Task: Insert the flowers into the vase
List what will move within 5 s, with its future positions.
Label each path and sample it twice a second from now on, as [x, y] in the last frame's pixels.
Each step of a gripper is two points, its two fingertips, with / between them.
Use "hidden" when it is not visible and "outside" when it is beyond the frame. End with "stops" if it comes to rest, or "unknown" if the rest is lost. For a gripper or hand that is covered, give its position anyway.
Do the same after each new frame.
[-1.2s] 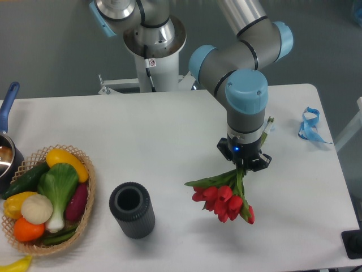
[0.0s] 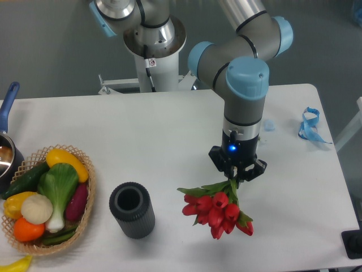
red tulip bouquet: [223, 200] [196, 195] [164, 179] [137, 155] [119, 150] [110, 165] [108, 173] [108, 174] [110, 179] [113, 185] [116, 190]
gripper: [233, 185]/[233, 185] [202, 185]/[202, 185] [167, 182]/[167, 182] [143, 170]/[143, 170] [127, 168]/[127, 168] [110, 183]/[110, 183] [110, 190]/[109, 188] [110, 190]/[109, 188] [115, 197]/[112, 193] [119, 200]/[114, 193] [125, 205]/[113, 186]

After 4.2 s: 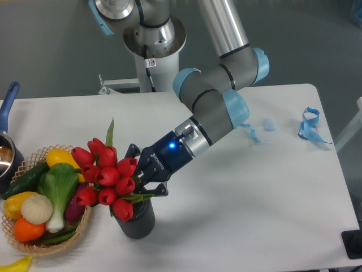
red tulip bouquet: [111, 181] [114, 187] [117, 192] [118, 196] [118, 196] [127, 197] [124, 201] stops
gripper: [116, 197]/[113, 192] [120, 201]/[115, 193] [131, 207]/[115, 182] [145, 203]/[123, 172] [149, 199]/[126, 168] [158, 197]/[133, 169] [164, 196]/[138, 170] [198, 186]/[167, 163] [251, 176]/[218, 162] [278, 162]/[244, 153] [272, 156]/[243, 144]

